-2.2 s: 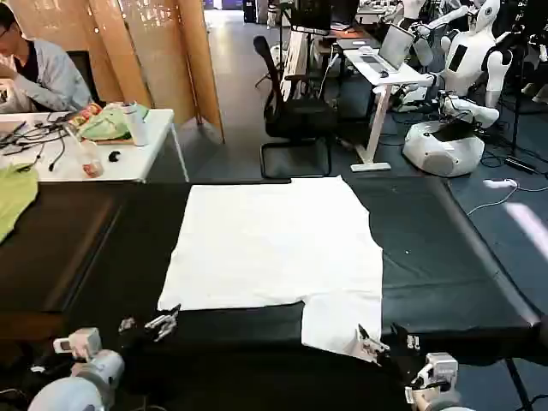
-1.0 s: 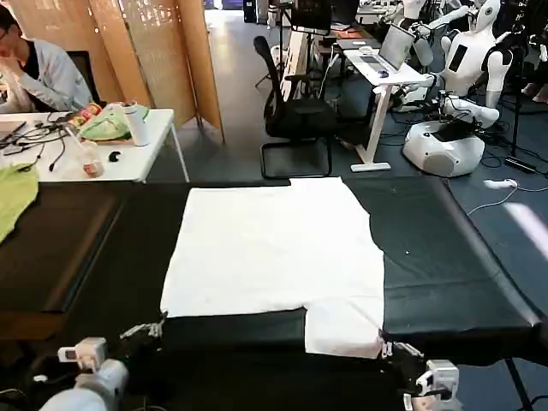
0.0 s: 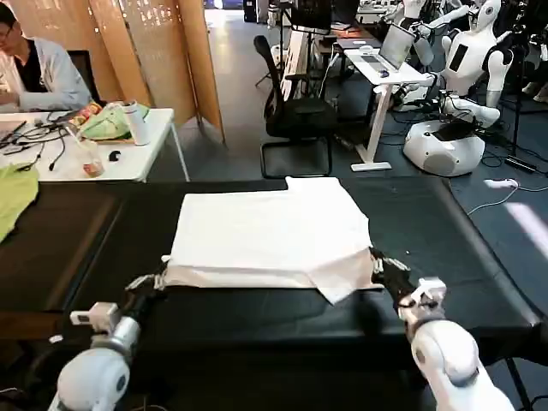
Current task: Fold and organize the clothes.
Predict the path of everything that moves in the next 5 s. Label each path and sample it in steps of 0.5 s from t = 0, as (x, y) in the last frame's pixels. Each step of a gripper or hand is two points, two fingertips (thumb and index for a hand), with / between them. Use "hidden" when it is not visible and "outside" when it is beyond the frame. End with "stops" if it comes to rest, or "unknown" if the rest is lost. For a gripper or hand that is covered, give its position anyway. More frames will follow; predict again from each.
white printed T-shirt: (278, 240) (276, 236) (274, 233) (274, 232) (274, 232) (274, 242) (274, 253) (273, 262) (272, 268) stops
human hand on the right: (3, 100)/(0, 101) (4, 110)/(0, 114) (4, 120)/(0, 127) (4, 123)/(0, 130) (4, 123)/(0, 130) (4, 123)/(0, 130) (5, 121)/(0, 127) (7, 116)/(1, 122) (12, 113)/(6, 119) (20, 111)/(15, 117) (28, 109)/(25, 116)
robot's left gripper: (171, 261)/(171, 261) (173, 248)/(173, 248) (156, 245)/(184, 246) (158, 266)/(185, 266) (169, 270)/(174, 270) (170, 281)/(170, 281) (150, 313)/(181, 317) (140, 325)/(173, 332) (145, 257)/(176, 257) (160, 226)/(186, 225) (172, 221)/(195, 218)
robot's right gripper: (369, 236)/(369, 236) (355, 223)/(355, 223) (348, 235)/(373, 231) (351, 261)/(377, 254) (363, 268)/(365, 268) (376, 278)/(378, 278) (379, 307)/(387, 304) (368, 306)/(398, 296) (359, 233)/(387, 227) (340, 200)/(364, 197) (331, 197)/(354, 195)

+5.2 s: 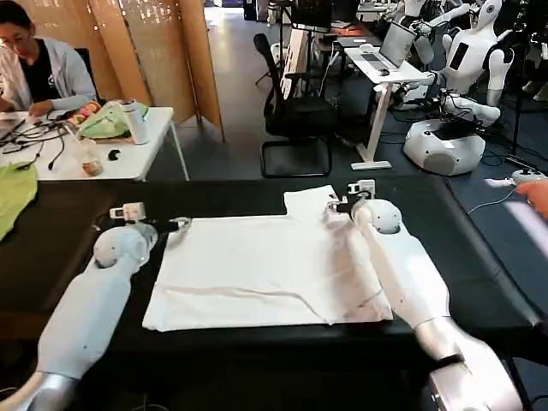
white printed T-shirt: (272, 268) (272, 268) (274, 266) (275, 268) (274, 275) (274, 282) stops
robot's left gripper: (172, 219)/(195, 216) (182, 217)/(187, 217) (187, 218)/(187, 218) (182, 211)/(182, 211) (171, 225)/(171, 225) (169, 252)/(169, 252) (168, 276)/(168, 276) (157, 272)/(186, 279) (153, 251)/(182, 251) (157, 258)/(183, 255) (175, 260)/(175, 260)
robot's right gripper: (330, 199)/(352, 197) (335, 200)/(346, 199) (340, 198)/(340, 198) (343, 188)/(343, 188) (365, 205)/(365, 205) (372, 235)/(372, 235) (368, 266)/(368, 266) (360, 268)/(386, 257) (359, 232)/(387, 227) (357, 237)/(382, 235) (367, 241)/(369, 241)

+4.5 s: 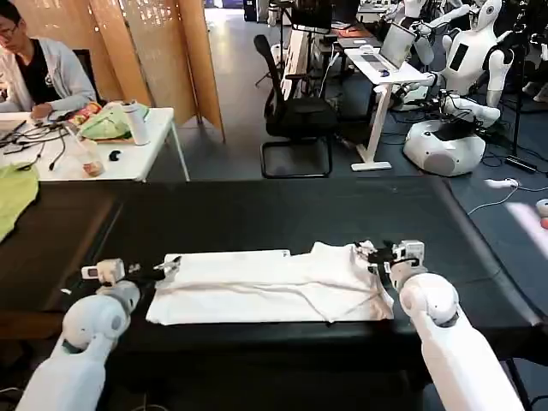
white printed T-shirt: (274, 286) (274, 286) (270, 279) (270, 279) (270, 279) (270, 279) (266, 279) (212, 281) (219, 280) (227, 280) (234, 279)
human hand on the right: (33, 110)/(32, 118) (35, 111)/(33, 118) (33, 110)/(31, 118) (33, 112)/(30, 119) (33, 113)/(29, 120) (33, 114)/(30, 121) (31, 114)/(27, 121) (21, 94)/(16, 100) (16, 82)/(11, 84) (11, 69)/(5, 68) (7, 57)/(0, 52)
robot's left gripper: (157, 258)/(183, 255) (175, 260)/(175, 260) (161, 247)/(187, 246) (150, 244)/(177, 243) (155, 264)/(182, 262) (163, 274)/(185, 271) (172, 273)/(172, 273) (125, 271)/(125, 271) (117, 266)/(117, 266) (233, 267)/(233, 267) (259, 259)/(259, 259)
robot's right gripper: (357, 237)/(382, 235) (367, 241)/(369, 241) (351, 238)/(376, 238) (358, 234)/(385, 233) (354, 231)/(382, 228) (355, 229)/(383, 226) (356, 230)/(385, 227) (363, 235)/(392, 233) (370, 241)/(400, 240) (380, 249)/(411, 250) (374, 254)/(405, 254)

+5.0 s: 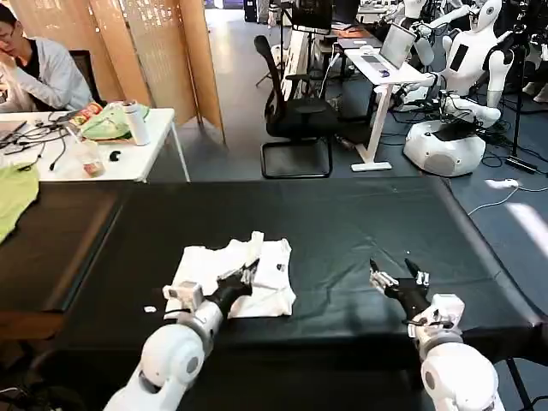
white printed T-shirt: (234, 279) (234, 280) (234, 281) (234, 281) (234, 281) (234, 281) (228, 280) (179, 276) (104, 251) (159, 270) (183, 281)
human hand on the right: (7, 57)/(0, 52) (7, 57)/(0, 52) (6, 57)/(0, 52) (9, 56)/(2, 52) (10, 48)/(2, 43) (11, 39)/(3, 33) (11, 49)/(2, 46) (13, 53)/(3, 50) stops
robot's left gripper: (259, 259)/(259, 259) (254, 261)/(280, 264) (241, 250)/(267, 250) (171, 259)/(201, 259) (166, 269)/(192, 263) (176, 276)/(195, 267) (189, 273)/(189, 273) (159, 263)/(159, 263) (75, 223)/(75, 223) (186, 252)/(190, 252) (231, 256)/(260, 268)
robot's right gripper: (374, 254)/(405, 254) (357, 254)/(387, 252) (324, 260)/(352, 252) (276, 260)/(301, 246) (280, 245)/(306, 236) (296, 236)/(324, 229) (304, 236)/(332, 230) (318, 240)/(346, 235) (317, 243)/(344, 238) (309, 254)/(337, 249) (282, 274)/(308, 269)

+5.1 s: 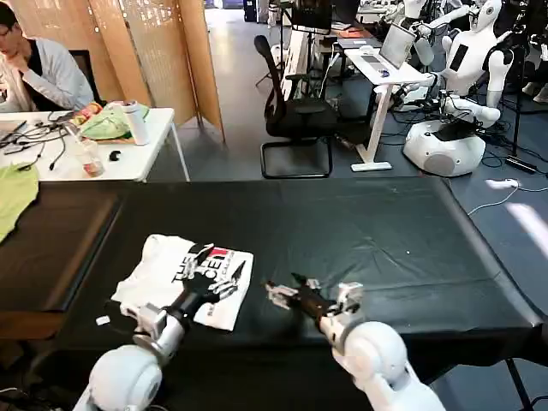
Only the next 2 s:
white printed T-shirt: (185, 282) (185, 282) (210, 275) (245, 269) (245, 269)
robot's left gripper: (227, 252)/(255, 265) (204, 250)/(234, 262) (175, 248)/(208, 258) (161, 257)/(194, 263) (153, 272)/(187, 275)
robot's right gripper: (275, 274)/(301, 269) (241, 279)/(261, 275) (248, 271)/(248, 271) (298, 253)/(322, 245) (328, 271)/(359, 262)

